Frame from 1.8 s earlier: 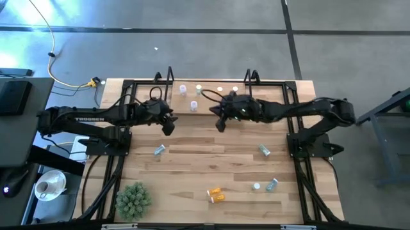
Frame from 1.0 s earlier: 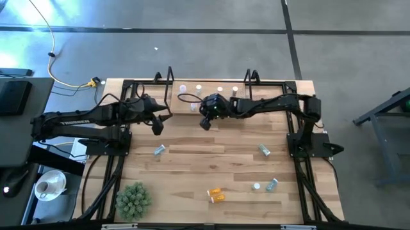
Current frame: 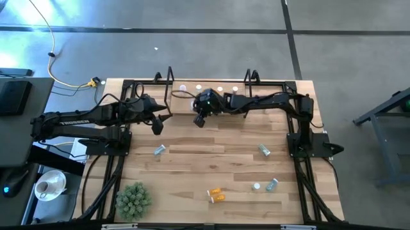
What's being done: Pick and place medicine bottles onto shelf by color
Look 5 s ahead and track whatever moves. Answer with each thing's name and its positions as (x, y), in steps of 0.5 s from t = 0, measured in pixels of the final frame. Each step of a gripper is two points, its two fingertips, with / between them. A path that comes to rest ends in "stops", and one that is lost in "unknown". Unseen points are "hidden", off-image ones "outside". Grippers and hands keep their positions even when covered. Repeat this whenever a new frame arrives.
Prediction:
white medicine bottle: (194, 106) (194, 106) (195, 107) (193, 107) (190, 104) (188, 102) (187, 102) (187, 103) (186, 103) (185, 102) (183, 100)
robot's right gripper: (193, 110)/(193, 110) (197, 96)/(197, 96) (201, 106)/(201, 106) (198, 109)/(198, 109) (194, 107)/(194, 107) (190, 105)/(190, 105) (193, 108)/(193, 108) (191, 104)/(191, 104) (190, 107)/(190, 107) (189, 106)/(189, 106) (186, 102)/(186, 102)

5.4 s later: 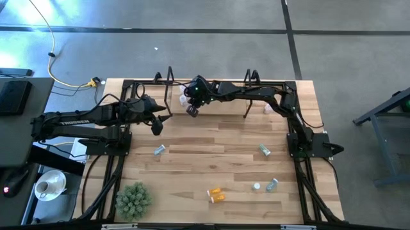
robot's right gripper: (188, 103)/(188, 103) (196, 105)/(196, 105) (216, 111)/(216, 111) (238, 132)/(238, 132) (247, 159)/(247, 159) (253, 175)/(253, 175) (261, 186)/(257, 178) (259, 189)/(257, 181) (258, 190)/(256, 182) stops

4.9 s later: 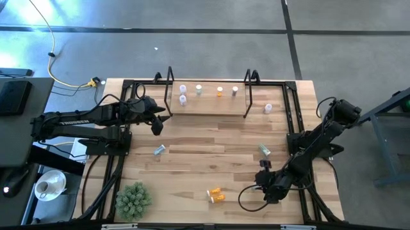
green medicine bottle: (256, 187) (245, 179) (225, 153) (214, 113) (215, 81) (211, 82) (204, 90) (199, 97) stops
robot's right gripper: (255, 189)/(255, 183) (246, 183)/(245, 179) (222, 156)/(222, 151) (211, 114)/(212, 110) (215, 81)/(218, 78) (210, 81)/(212, 78) (202, 97)/(204, 93) (197, 101)/(199, 98) stops

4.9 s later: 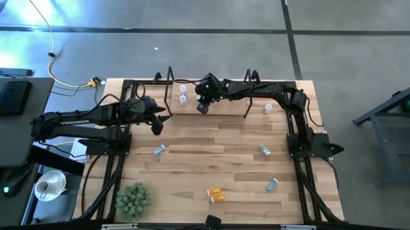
blue medicine bottle: (160, 149) (160, 149) (160, 149) (160, 149) (160, 149) hidden hidden hidden (170, 151) (181, 150) (196, 149)
robot's left gripper: (166, 110)/(170, 116) (166, 110)/(170, 116) (166, 110)/(170, 117) (167, 117)/(170, 124) (164, 134)/(168, 140) (157, 143)/(162, 150) (155, 148)/(159, 154) (155, 150)/(158, 155) (162, 152)/(163, 154) (189, 153)/(189, 156) (202, 150)/(202, 154)
robot's right gripper: (198, 101)/(200, 97) (197, 100)/(200, 95) (198, 98)/(201, 93) (207, 107)/(208, 101) (213, 113)/(214, 107) (214, 114)/(215, 107) (214, 114)/(215, 108) (215, 114)/(216, 108) (226, 113)/(227, 107) (235, 136)/(234, 129) (231, 147)/(228, 139)

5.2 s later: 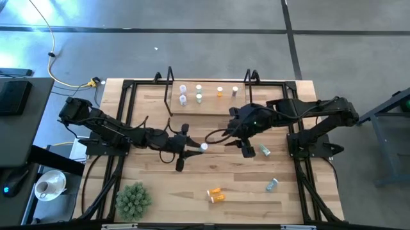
blue medicine bottle: (202, 148) (204, 139) (204, 139) (206, 138) (207, 136) (209, 134) (213, 129) (219, 122) (225, 116) (226, 106) (227, 96)
robot's left gripper: (204, 148)/(204, 152) (207, 140)/(206, 144) (206, 140)/(206, 144) (207, 139)/(206, 143) (207, 138)/(206, 143) (206, 133)/(207, 143) (205, 131)/(206, 142) stops
robot's right gripper: (225, 145)/(223, 137) (211, 142)/(208, 134) (206, 141)/(204, 133) (205, 142)/(203, 135) (205, 141)/(204, 136) (205, 141)/(204, 136) (213, 124)/(213, 119) (224, 113)/(224, 108) (222, 119)/(223, 114) (222, 108)/(224, 104) (224, 97)/(227, 94)

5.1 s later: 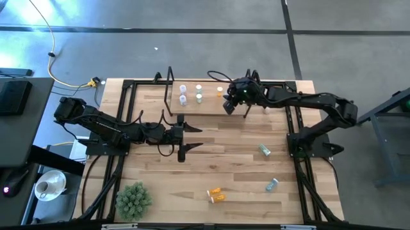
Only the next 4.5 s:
robot's left gripper: (202, 132)/(203, 143) (202, 132)/(203, 143) (202, 132)/(203, 143) (202, 132)/(203, 143) (202, 132)/(203, 144) (202, 132)/(203, 144) (202, 132)/(203, 144) (200, 131)/(202, 142) (193, 127)/(194, 138) (192, 127)/(194, 138)
robot's right gripper: (224, 97)/(226, 94) (222, 104)/(225, 101) (222, 105)/(224, 102) (220, 106)/(222, 103) (220, 106)/(222, 103) (220, 107)/(224, 103) (218, 102)/(222, 97) (217, 108)/(220, 102) (216, 116)/(216, 115) (214, 112)/(214, 112)

